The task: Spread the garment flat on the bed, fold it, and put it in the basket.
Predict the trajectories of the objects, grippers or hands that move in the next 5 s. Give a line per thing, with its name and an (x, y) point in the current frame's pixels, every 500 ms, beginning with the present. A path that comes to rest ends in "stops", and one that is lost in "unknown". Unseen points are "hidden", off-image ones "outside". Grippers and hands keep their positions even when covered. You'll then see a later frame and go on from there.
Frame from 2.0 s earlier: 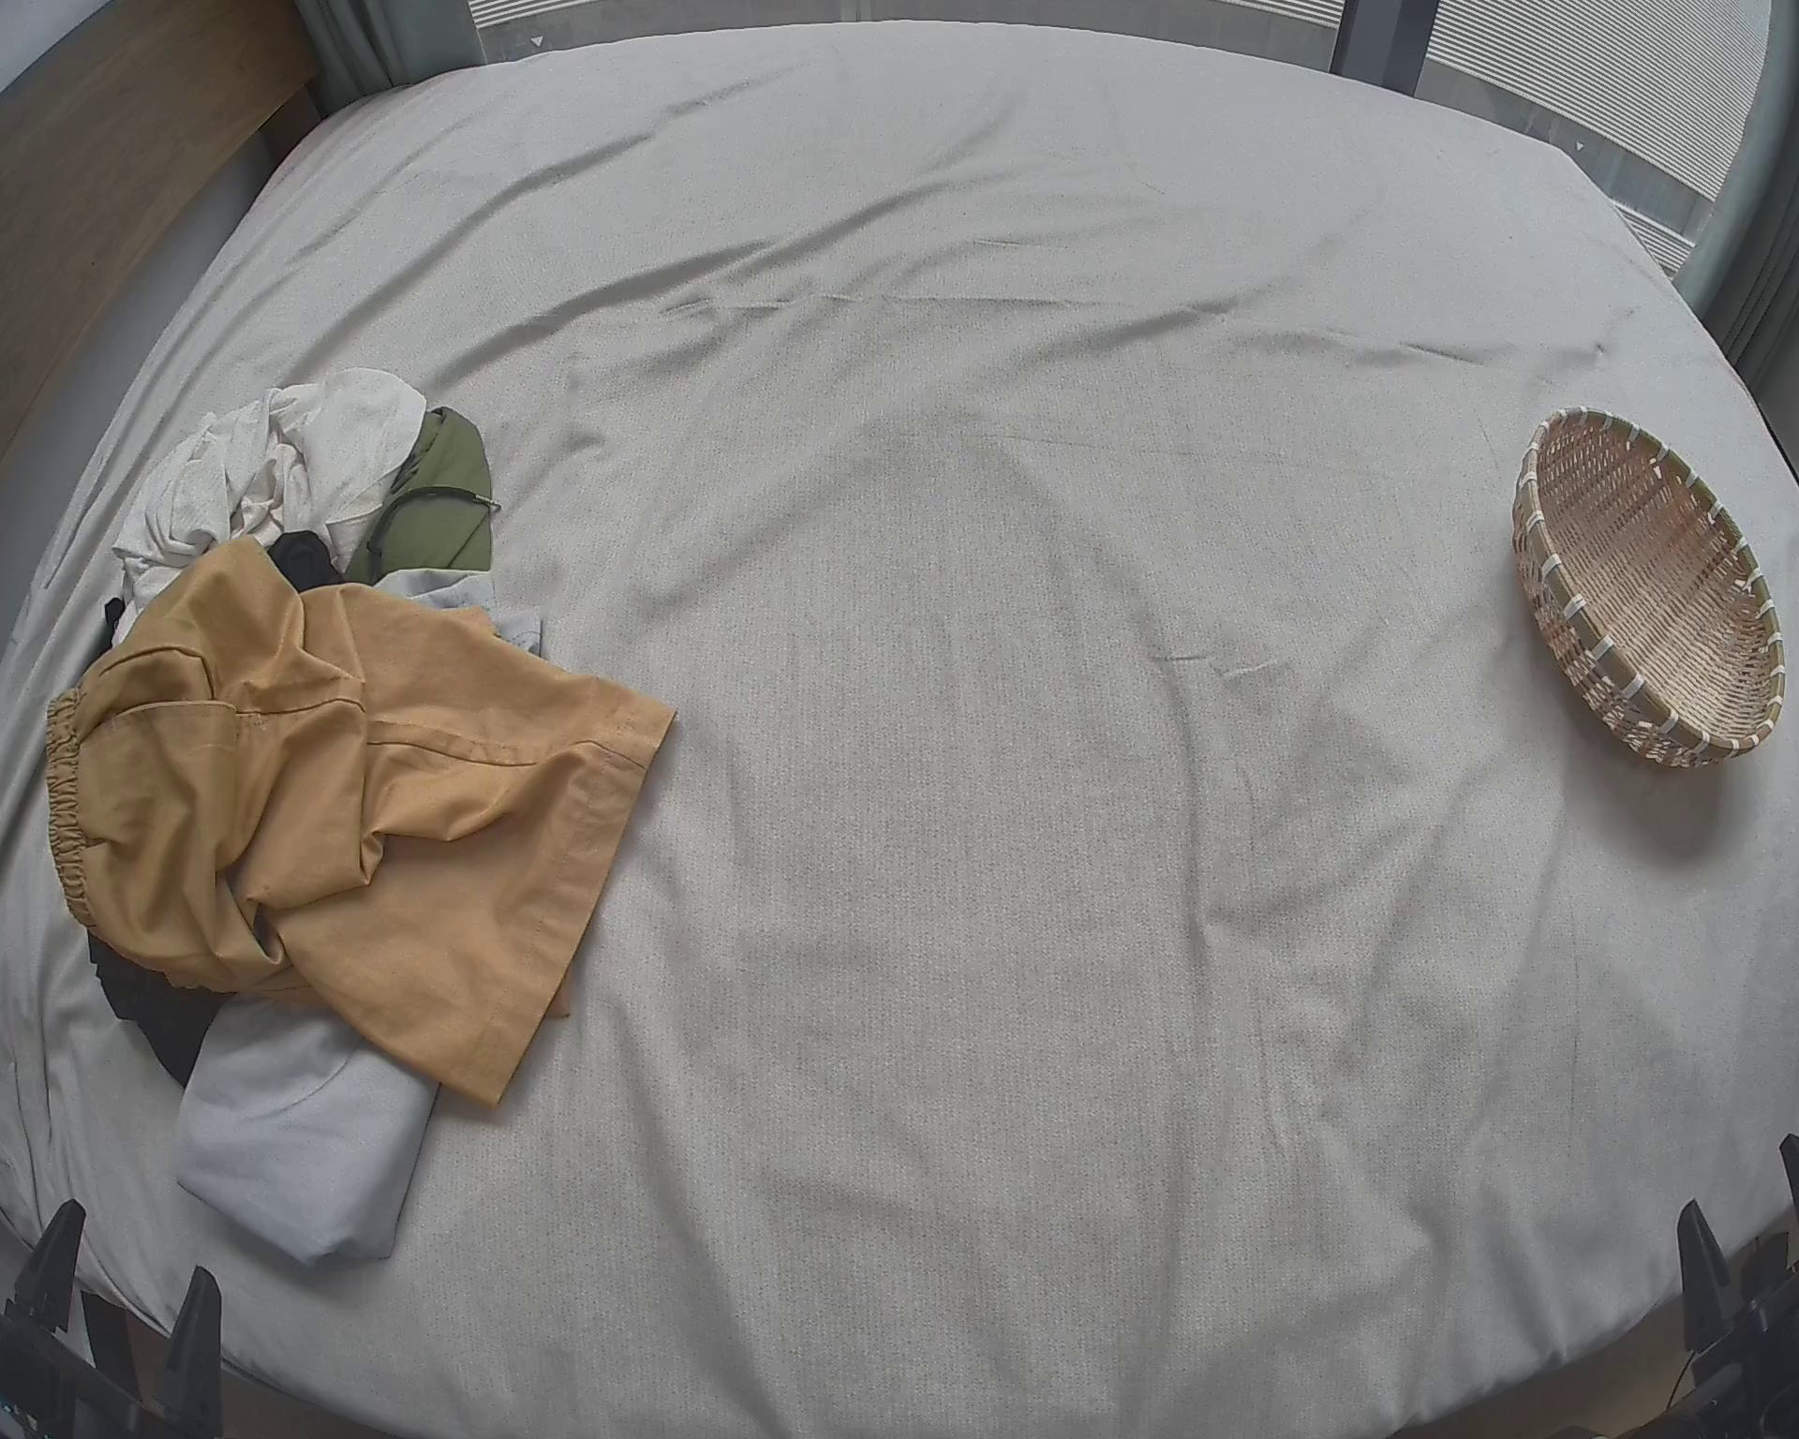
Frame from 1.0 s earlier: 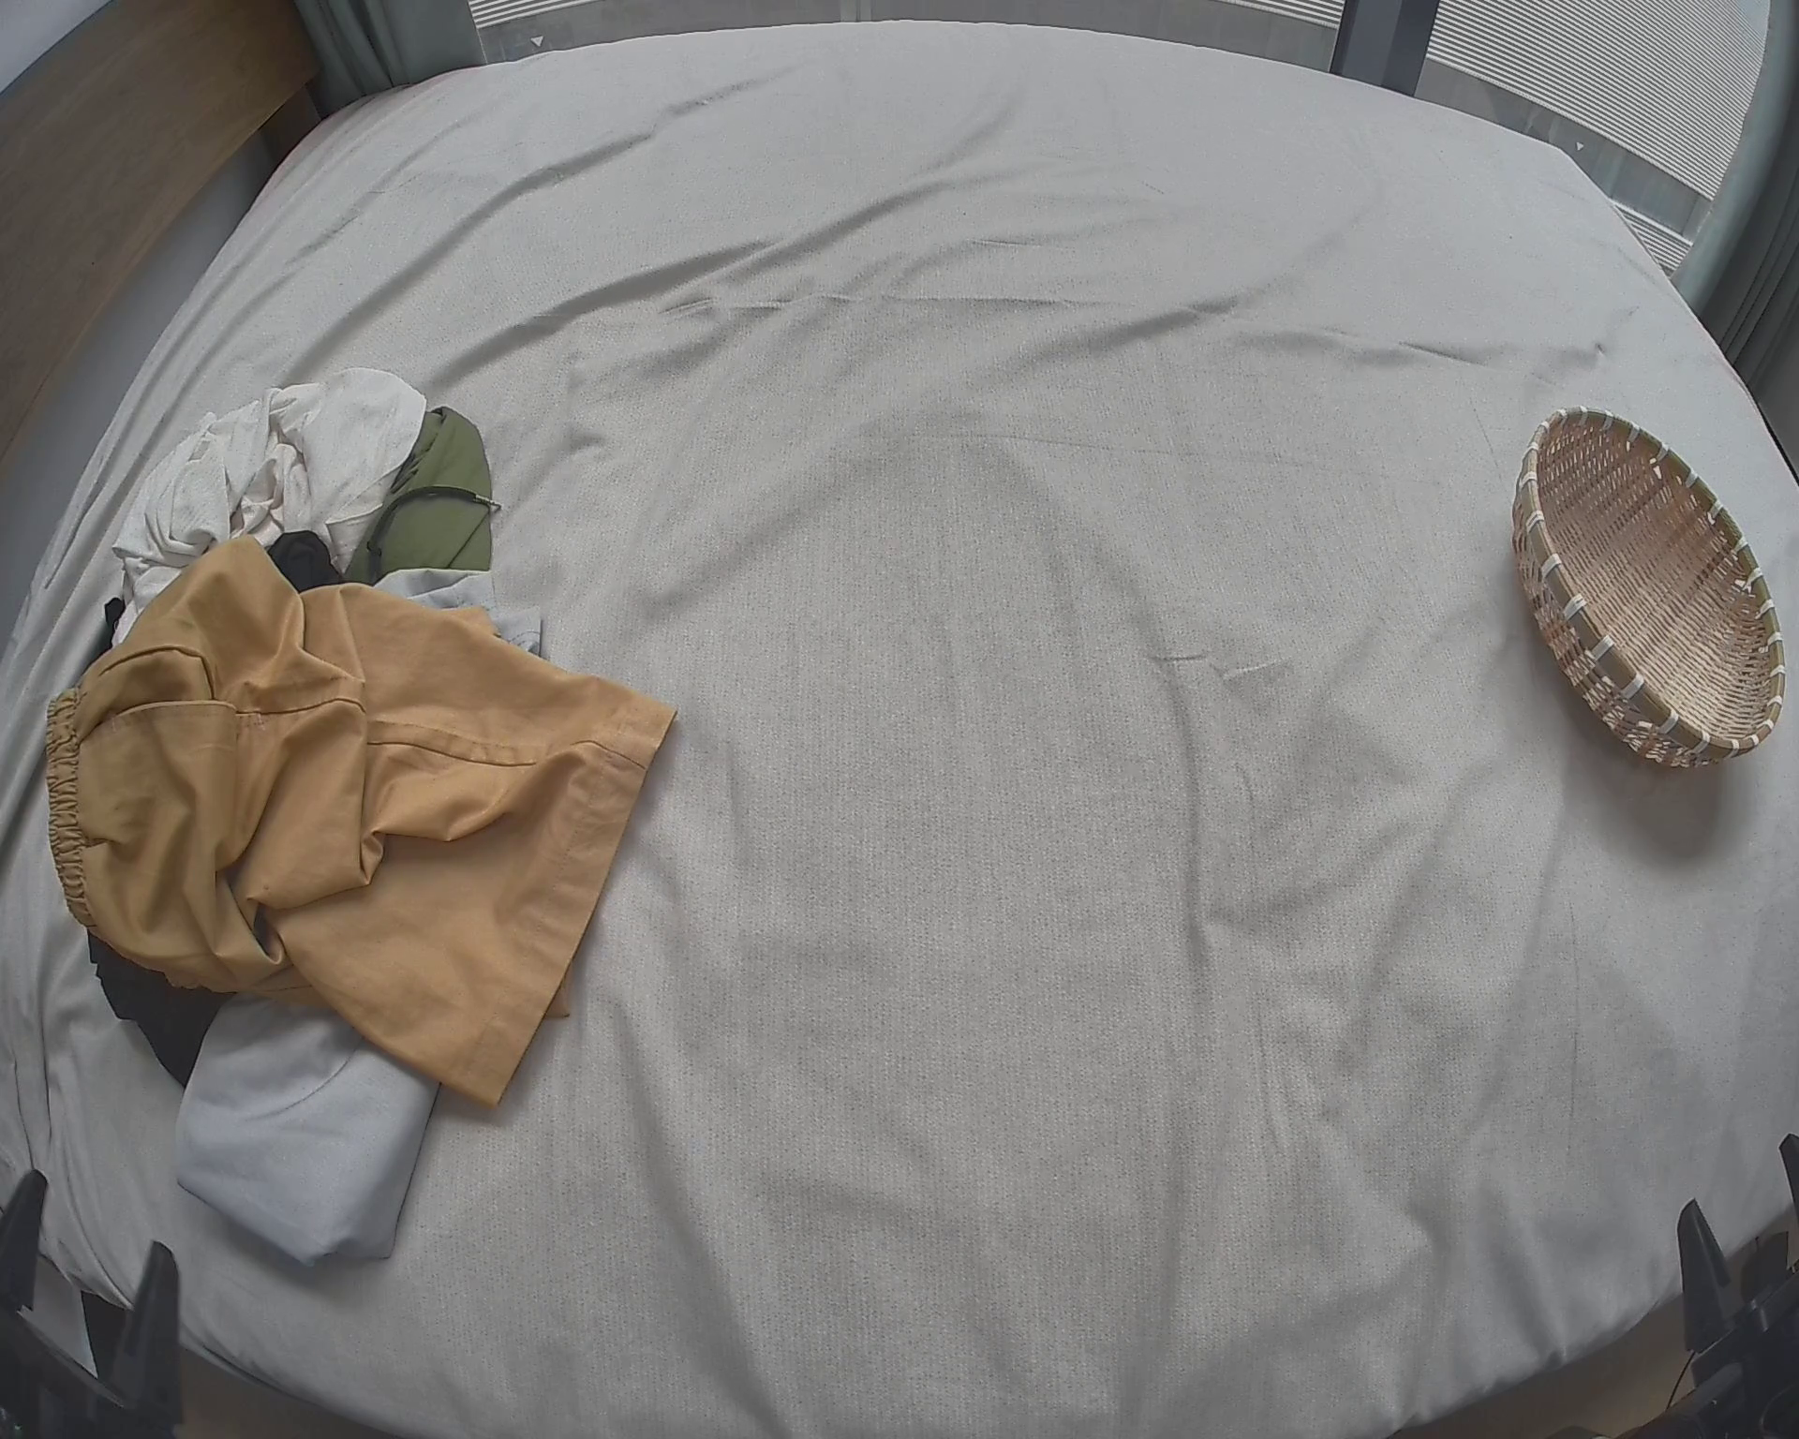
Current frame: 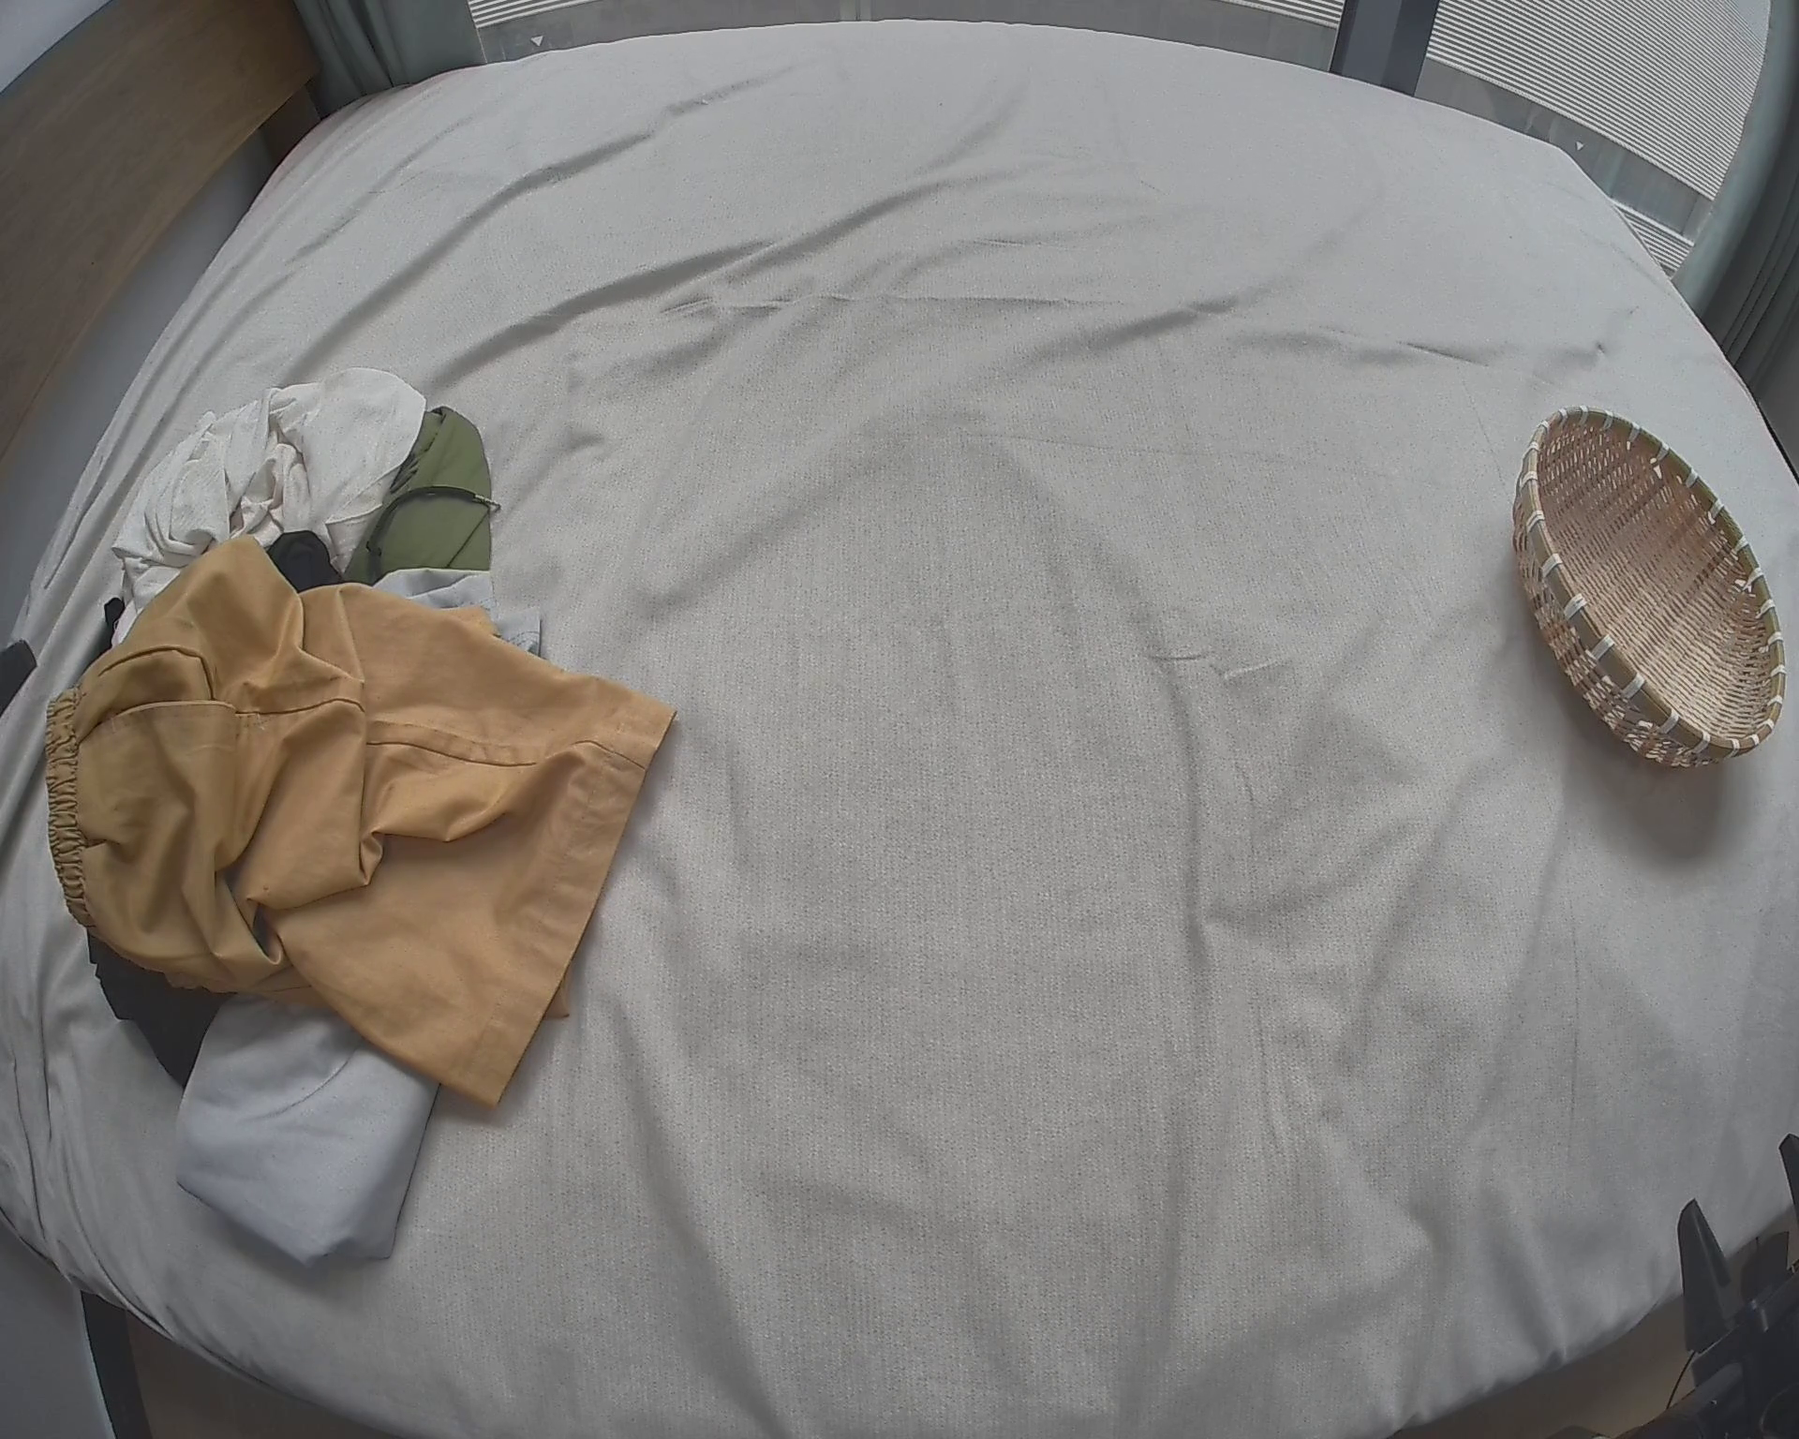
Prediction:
tan drawstring shorts: (354, 804) (354, 804) (354, 804) (354, 804) (354, 804) (360, 804) (365, 804) (371, 807) (374, 804) (390, 757) (482, 575)
robot's left gripper: outside outside (38, 737) (111, 708) (116, 664) (129, 672) (148, 685) (165, 724) (178, 747) (262, 597) outside

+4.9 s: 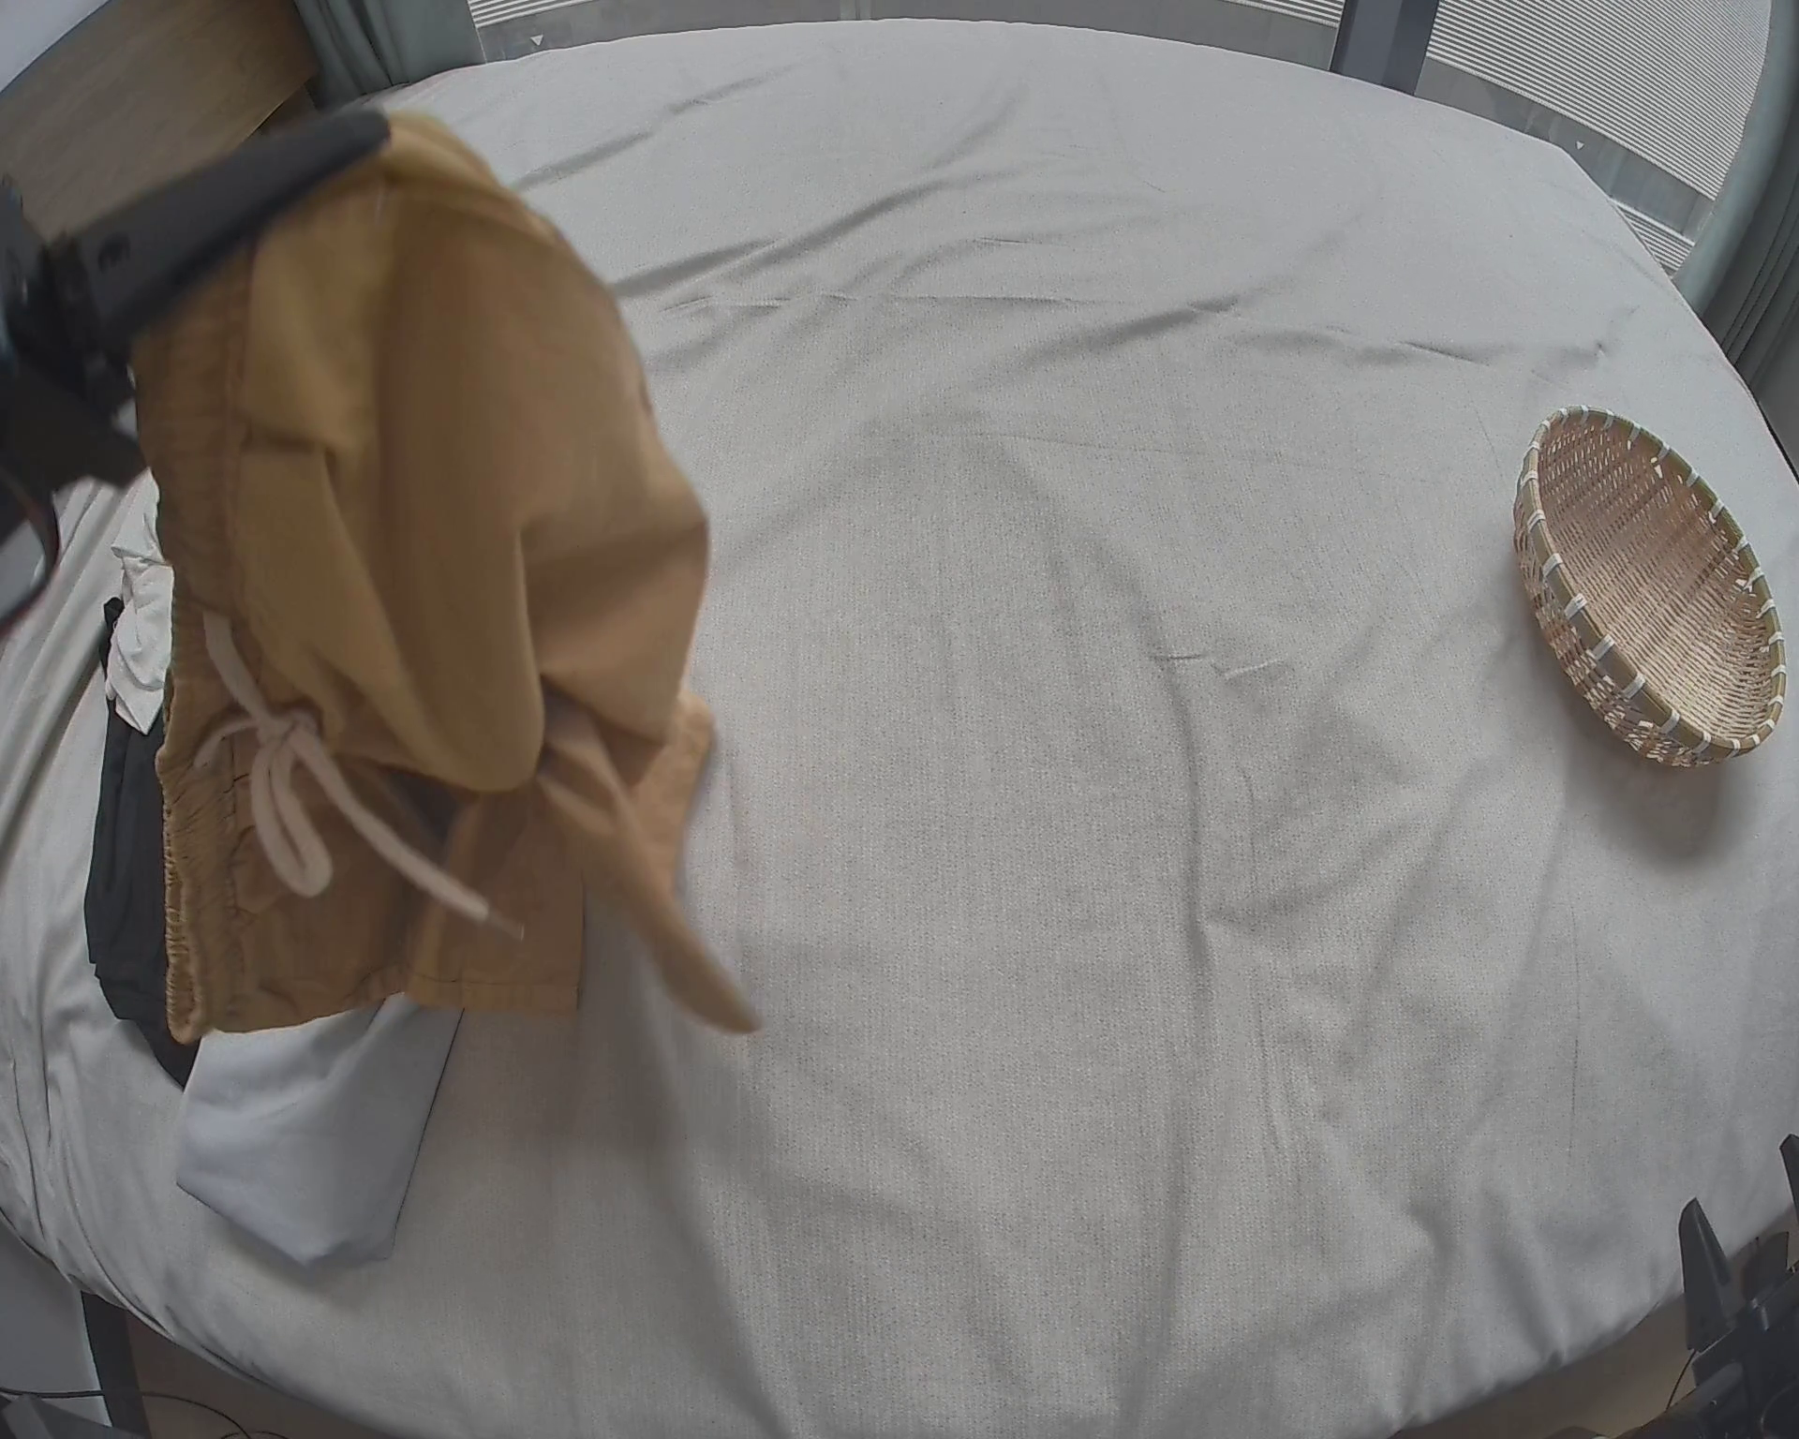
tan drawstring shorts: (422, 613) (725, 422) (793, 506) (810, 506) (860, 545) (871, 545) (884, 537) (893, 531) (888, 528) (874, 532) (907, 524)
robot's left gripper: (293, 94) outside outside outside outside outside outside outside outside outside outside
robot's right gripper: (1750, 1200) (1750, 1200) (1750, 1200) (1751, 1199) (1781, 1173) outside (1726, 917) (1481, 883) (1322, 823) (1266, 810) (1421, 787)

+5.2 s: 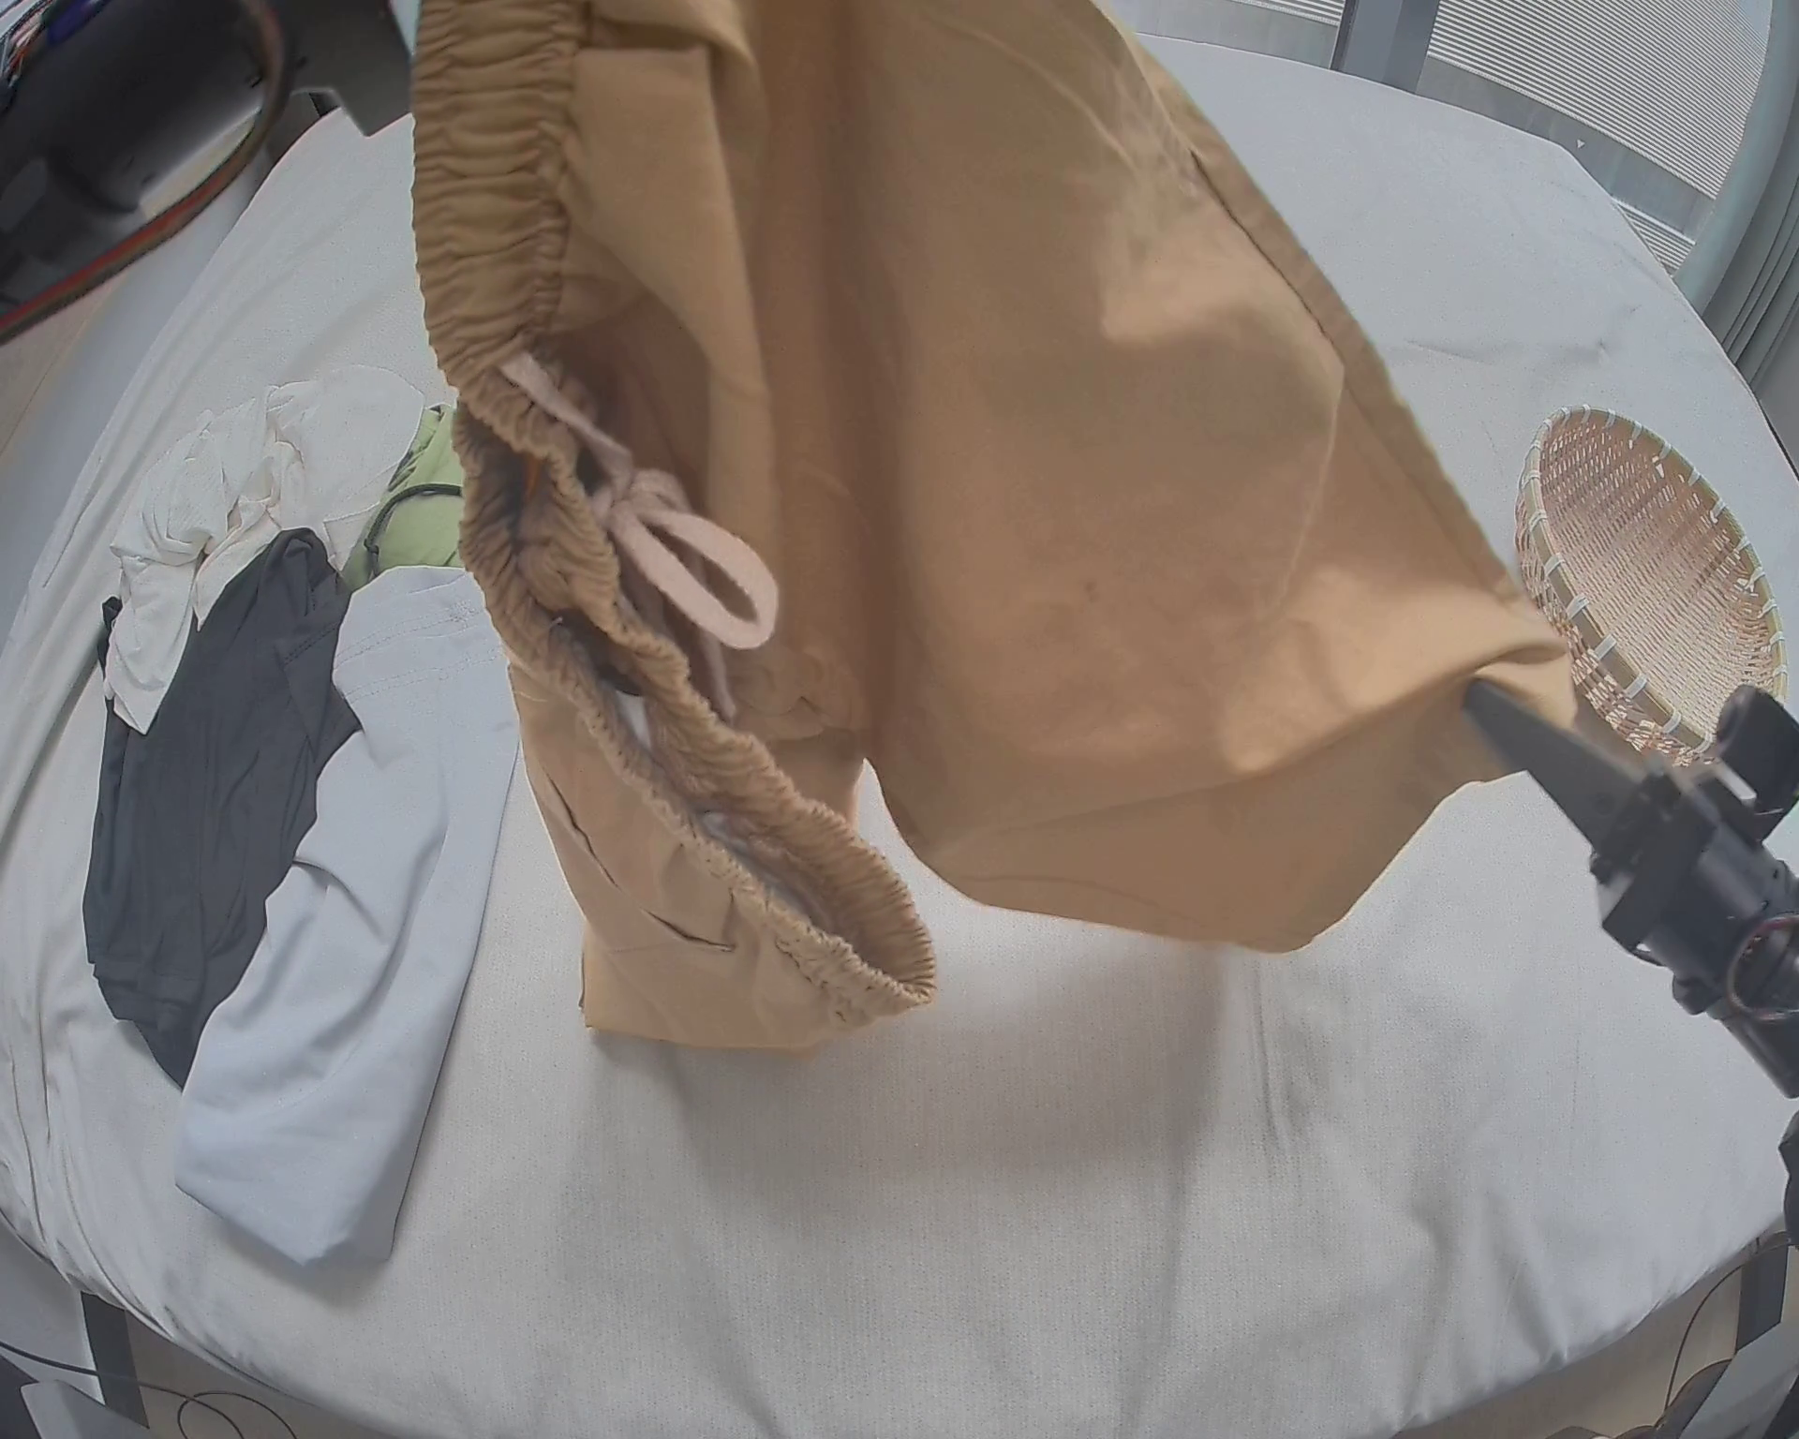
tan drawstring shorts: (933, 517) (998, 638) (991, 848) (985, 881) (981, 888) (981, 885) (981, 883) (967, 815) (973, 647) (960, 504) (936, 425)
robot's left gripper: outside (688, 274) (634, 643) (622, 692) (627, 713) (625, 711) (623, 709) (569, 541) (449, 266) (315, 66) outside
robot's right gripper: (1548, 719) (1625, 851) (1497, 992) (1475, 999) (1474, 897) (1430, 841) (1414, 833) (1490, 796) (1657, 643) (1769, 398) outside

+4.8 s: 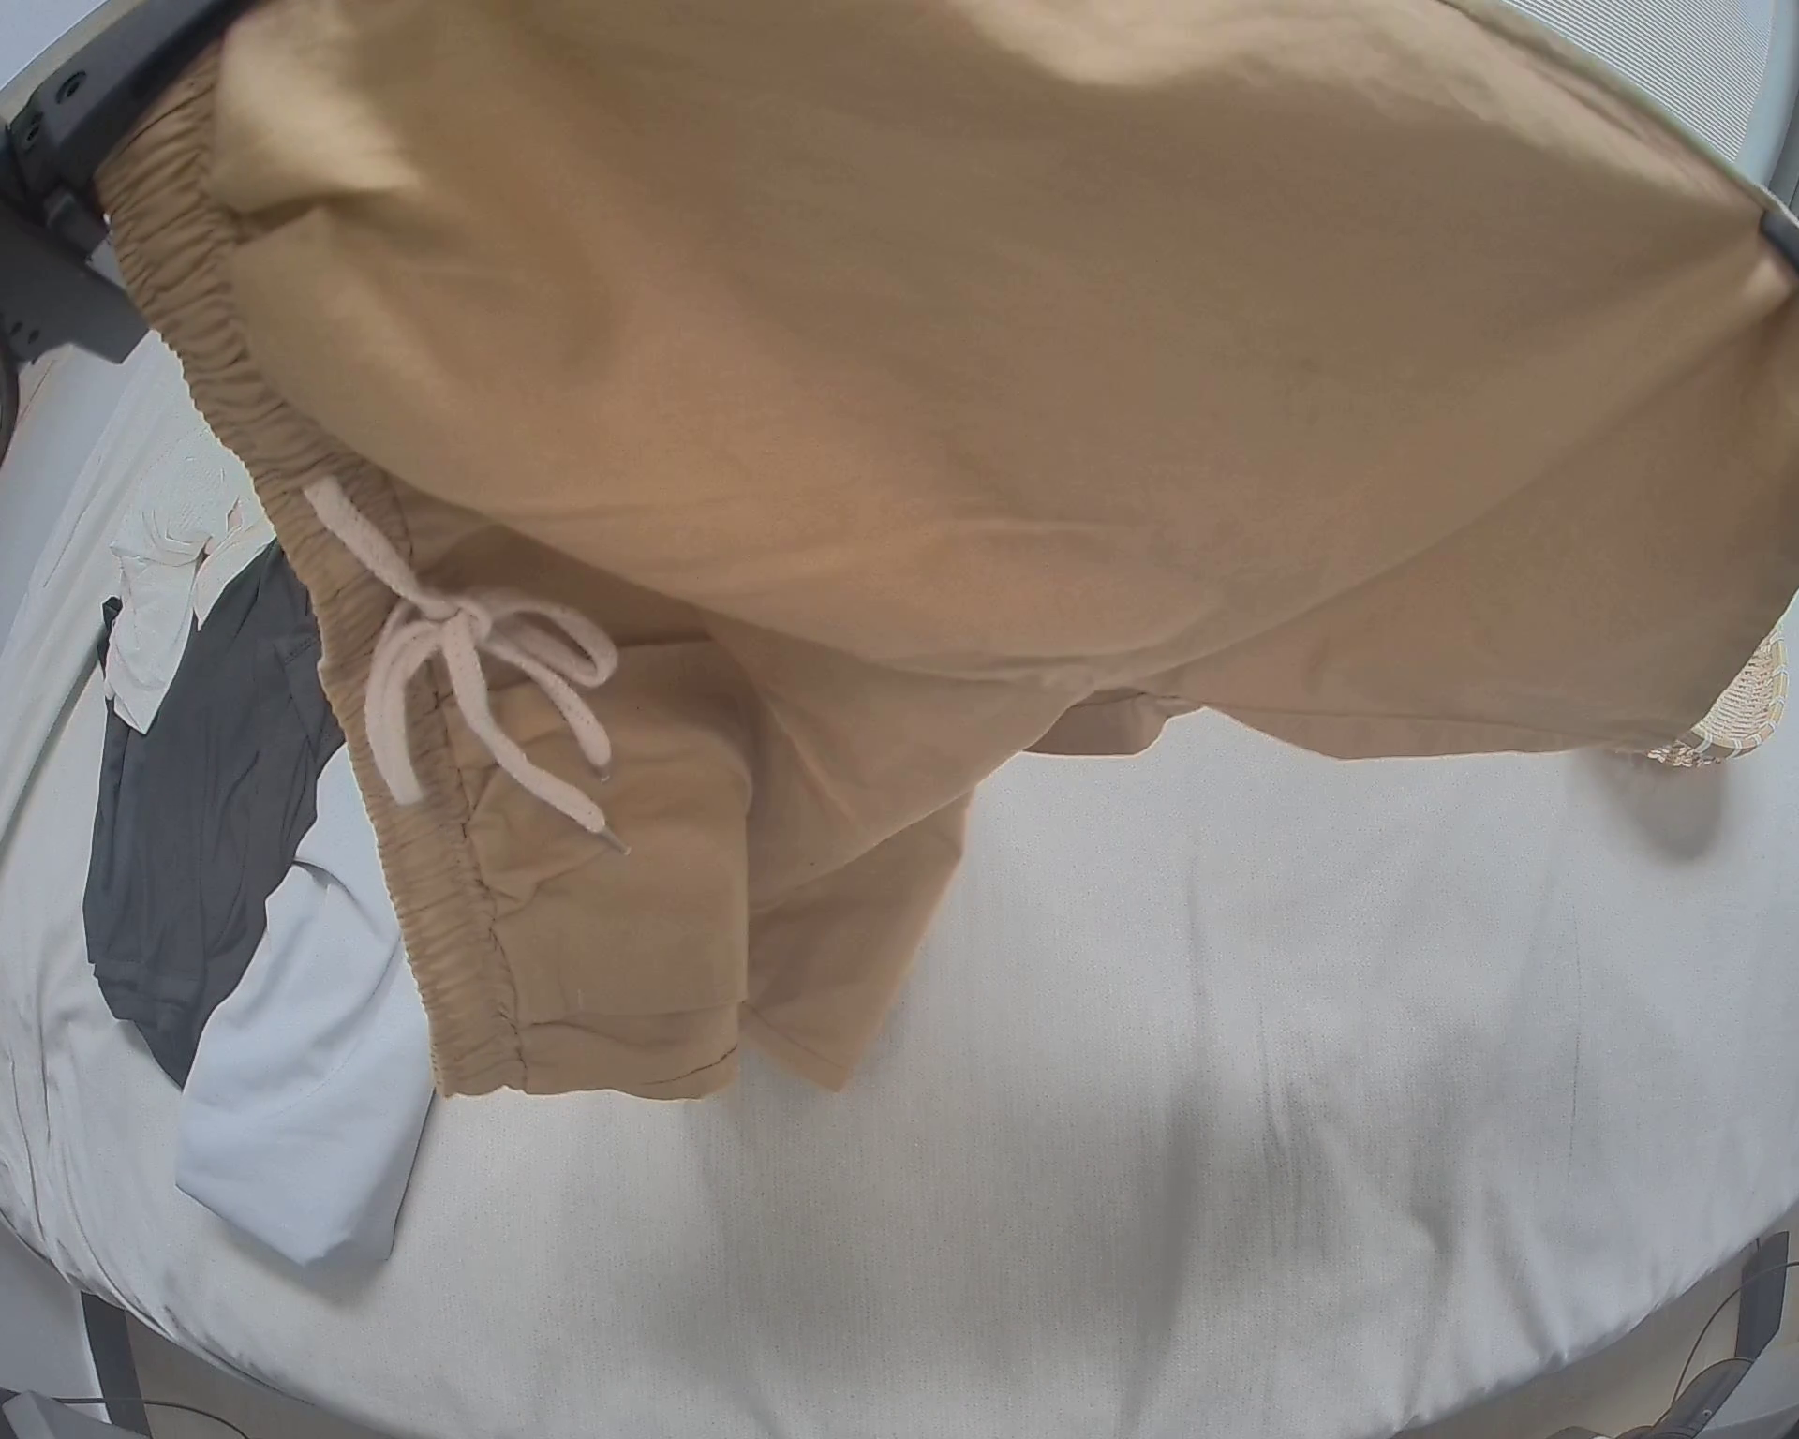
tan drawstring shorts: (942, 438) (928, 405) (928, 455) (904, 549) (899, 632) (916, 646) (911, 644) (899, 649) (876, 702) (857, 747) (857, 750)
robot's left gripper: outside outside (123, 126) (57, 495) (188, 323) (389, 266) (471, 257) (517, 257) (516, 299) (416, 470) (342, 569)
robot's right gripper: outside outside outside outside (1733, 447) (1589, 355) (1489, 351) (1426, 354) (1413, 431) (1368, 734) (1288, 788)

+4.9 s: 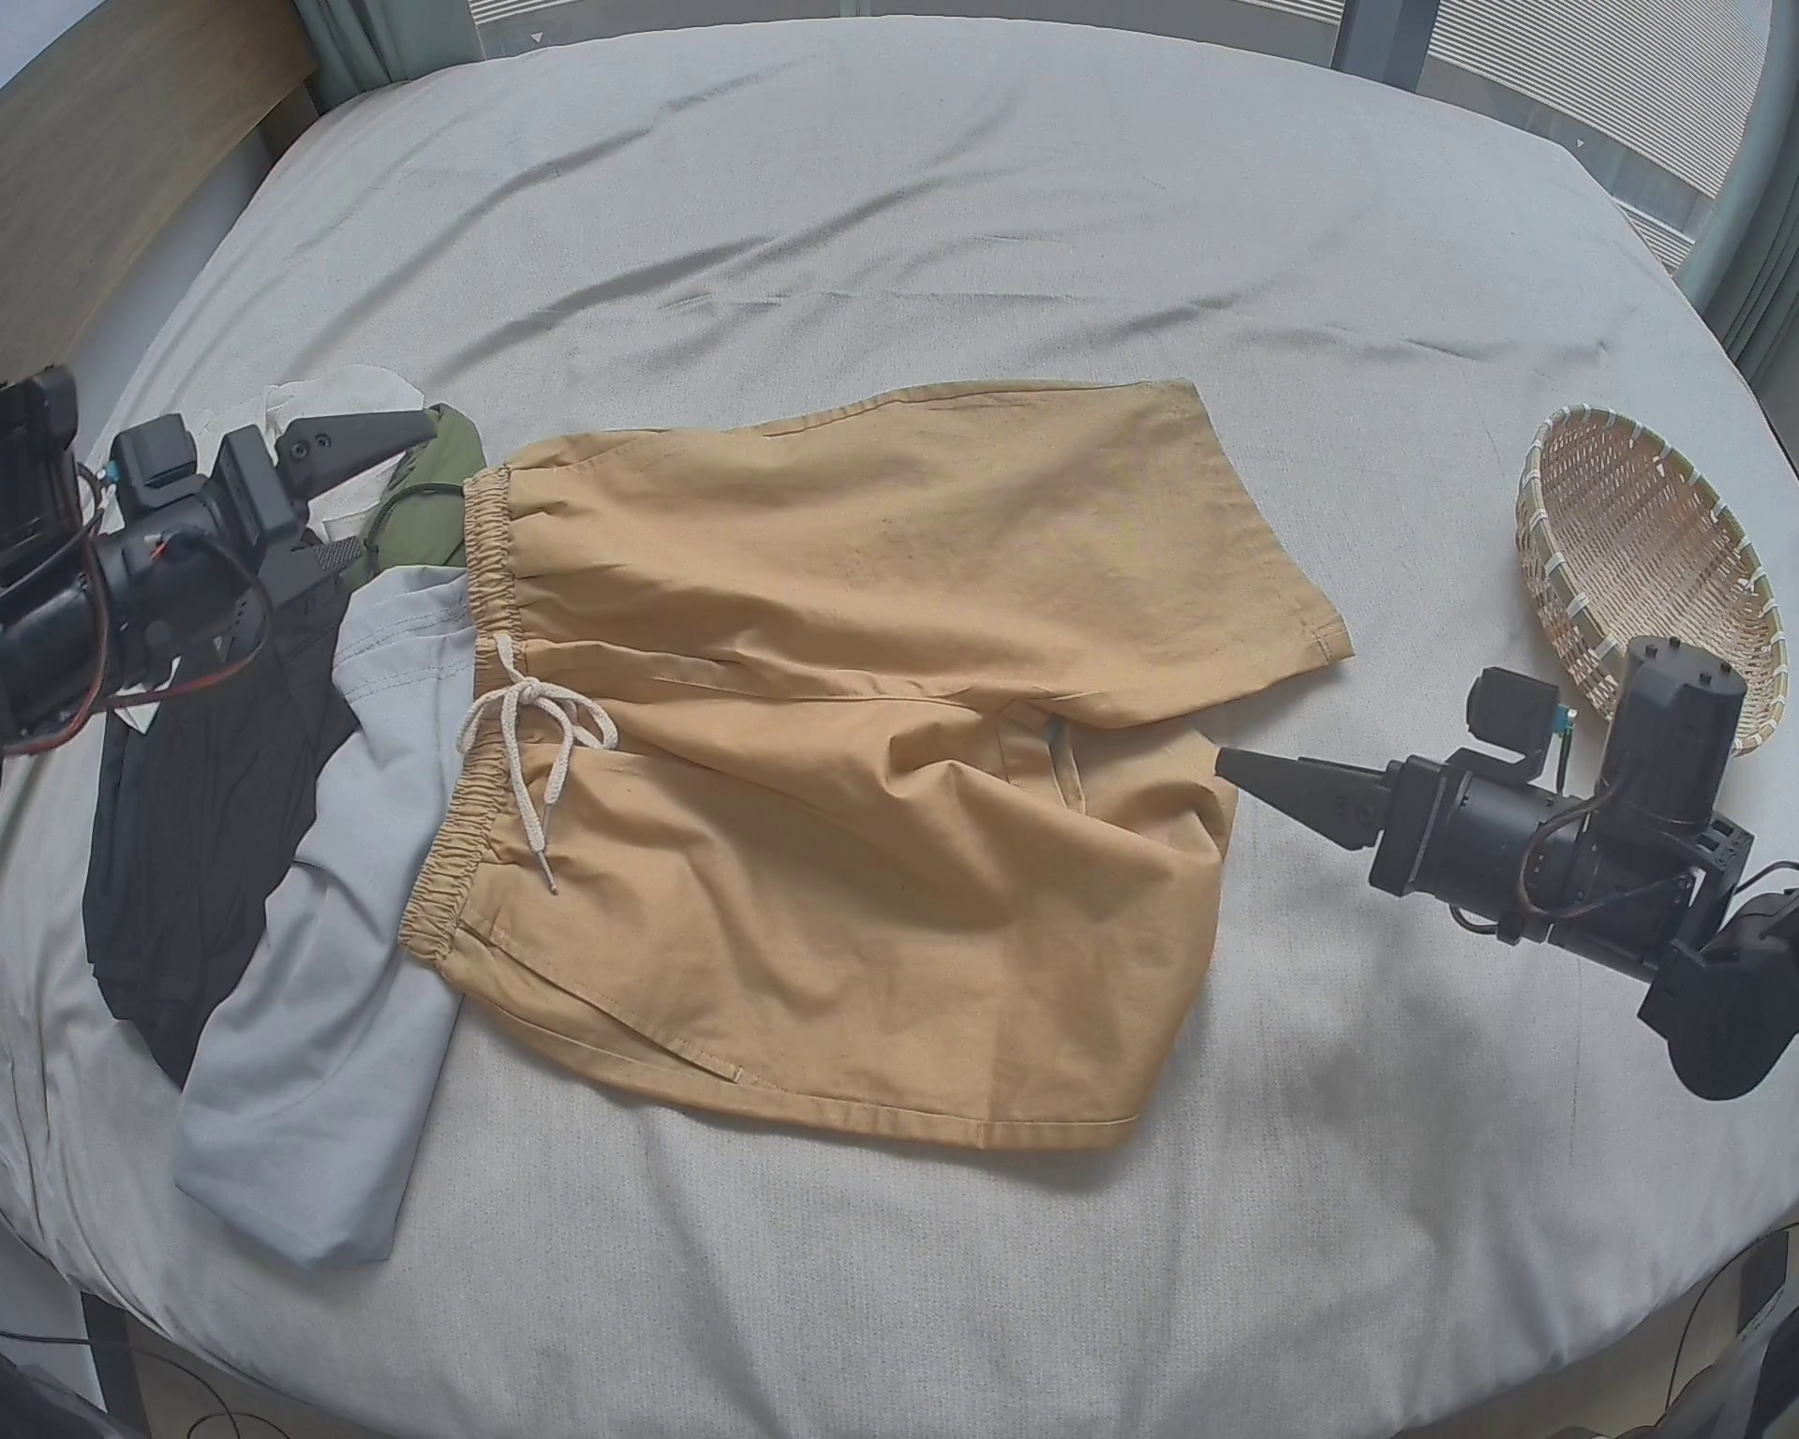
tan drawstring shorts: (857, 750) (857, 750) (869, 757) (880, 764) (916, 781) stops
robot's left gripper: (352, 526) (286, 644) (272, 665) (271, 671) (266, 681) (270, 704) (277, 729) (280, 738) (281, 747) (282, 755) (287, 786)
robot's right gripper: (1303, 780) (1240, 771) (1215, 788) (1380, 857) (1440, 874) (1405, 851) (1373, 879) (1363, 835) (1371, 739) (1360, 746) (1358, 849)

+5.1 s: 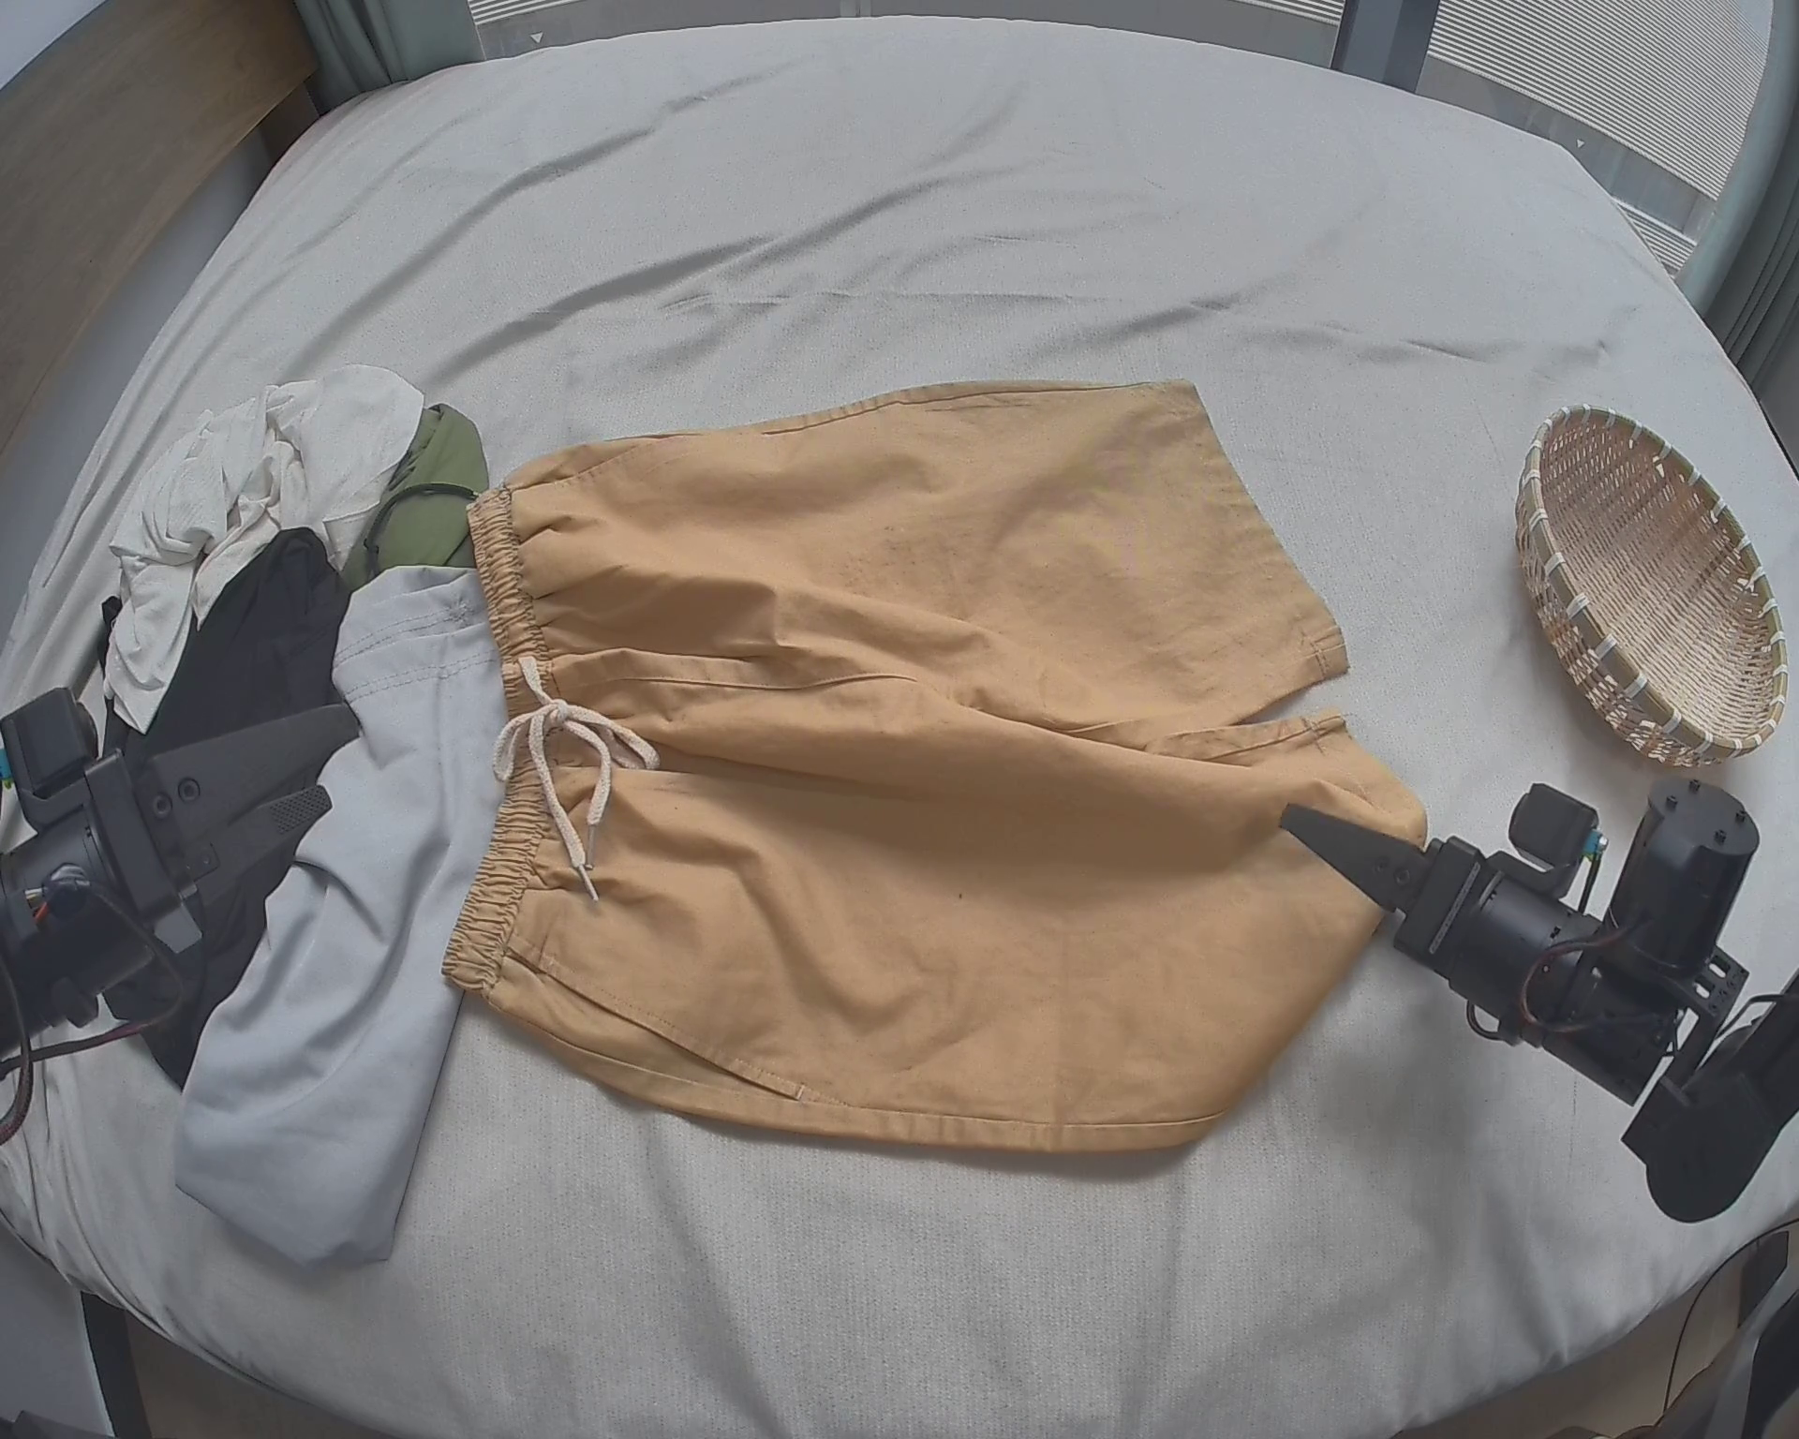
robot's left gripper: (288, 788) (286, 784) (301, 811) (360, 929) (414, 978) (457, 959) (481, 973) (436, 1004) stops
robot's right gripper: (1356, 866) (1395, 978) (1509, 994) (1566, 952) (1562, 956) (1562, 955) (1559, 968) (1486, 1046) (1415, 1093) (1368, 1129) (1369, 1150)

